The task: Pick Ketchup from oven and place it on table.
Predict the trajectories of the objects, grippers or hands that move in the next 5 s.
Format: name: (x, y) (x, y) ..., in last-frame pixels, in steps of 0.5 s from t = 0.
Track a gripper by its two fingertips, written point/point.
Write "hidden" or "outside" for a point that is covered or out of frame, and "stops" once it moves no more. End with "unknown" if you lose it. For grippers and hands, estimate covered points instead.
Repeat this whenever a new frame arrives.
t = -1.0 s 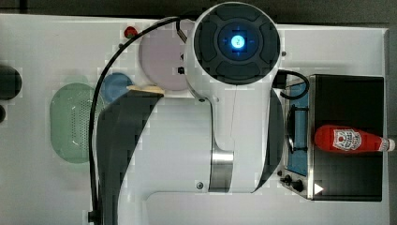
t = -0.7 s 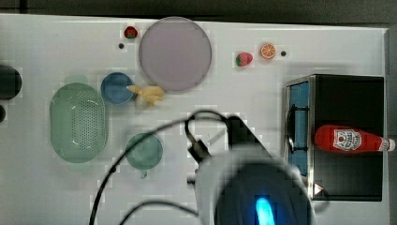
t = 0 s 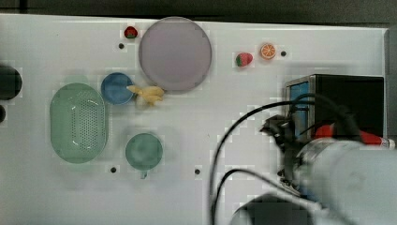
red ketchup bottle: (352, 139) (352, 139) (352, 139) (353, 140) (353, 139) (344, 125) (260, 105) (221, 126) (223, 125) (220, 123) (218, 122)
gripper: (289, 176)/(269, 135) (336, 160)/(328, 122) (354, 144)/(350, 108) (343, 160)/(341, 128) (348, 149)/(348, 129) (336, 137)/(332, 115) (248, 128)/(240, 105) (207, 140)/(201, 121) (213, 142)/(209, 126) (211, 144)/(206, 127) (209, 134)/(201, 107)

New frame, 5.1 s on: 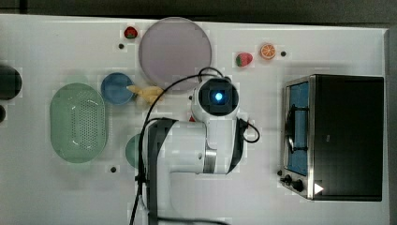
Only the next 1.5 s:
gripper: (210, 131)/(202, 102) (222, 119)/(210, 76) (220, 127)/(207, 82) (226, 132)/(214, 90)

